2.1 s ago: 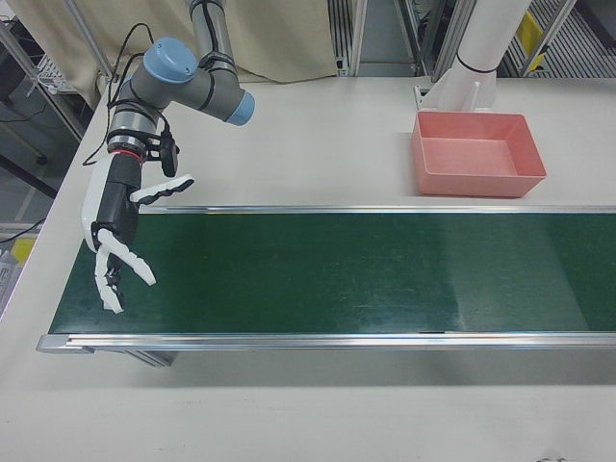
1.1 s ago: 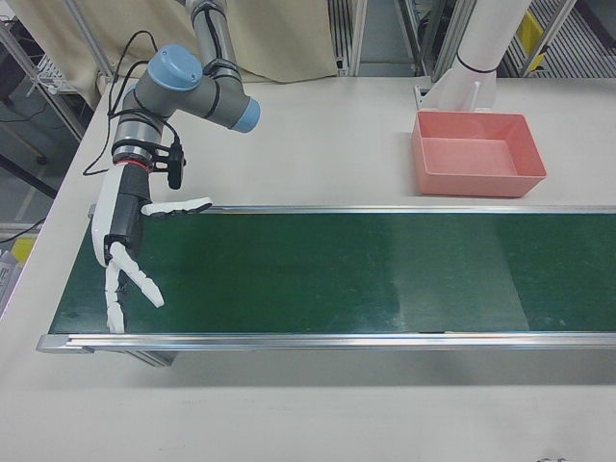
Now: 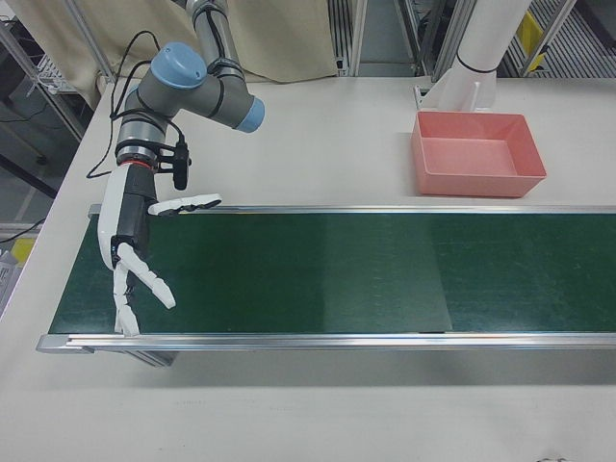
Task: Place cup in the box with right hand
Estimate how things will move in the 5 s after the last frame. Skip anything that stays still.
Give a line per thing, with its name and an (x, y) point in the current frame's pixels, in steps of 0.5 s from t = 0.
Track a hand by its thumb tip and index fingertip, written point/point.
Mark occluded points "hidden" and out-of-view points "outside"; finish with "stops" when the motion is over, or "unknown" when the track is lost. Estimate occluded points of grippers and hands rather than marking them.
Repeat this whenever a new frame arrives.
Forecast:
blue plastic cup: hidden hidden hidden hidden hidden hidden (607, 247) (577, 247) (548, 246) (516, 246) (484, 246)
five-fingered robot hand: (219, 199)/(172, 306) (229, 207)/(187, 309) (239, 214)/(203, 313) (244, 217)/(212, 311) (243, 221)/(212, 311) (244, 218)/(212, 311) (245, 208)/(212, 311) (245, 209)/(210, 311) (246, 212)/(210, 310) (254, 213)/(222, 308) (267, 210)/(240, 305)

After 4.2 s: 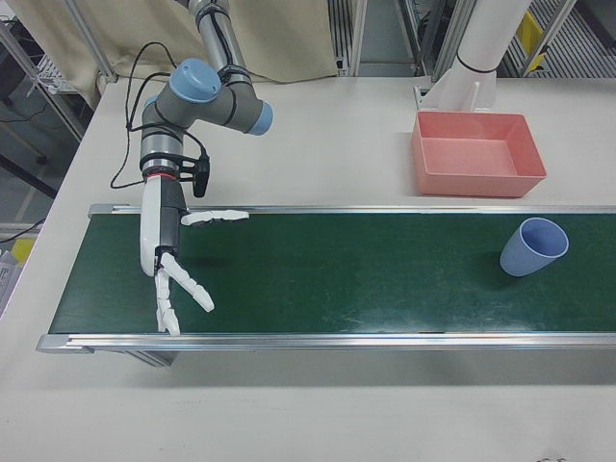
blue plastic cup: (534, 246) (501, 246) (468, 246) (436, 245) (403, 245) (371, 245) (345, 245) (319, 245) (353, 207) (413, 153) (474, 99)
five-fingered robot hand: (247, 215)/(212, 309) (260, 212)/(230, 306) (273, 209)/(248, 304) (284, 207)/(265, 302) (295, 206)/(281, 300) (305, 204)/(298, 297) (320, 210)/(314, 290) (335, 216)/(331, 282) (374, 180)/(381, 237) (424, 125)/(446, 174) (474, 69)/(511, 110)

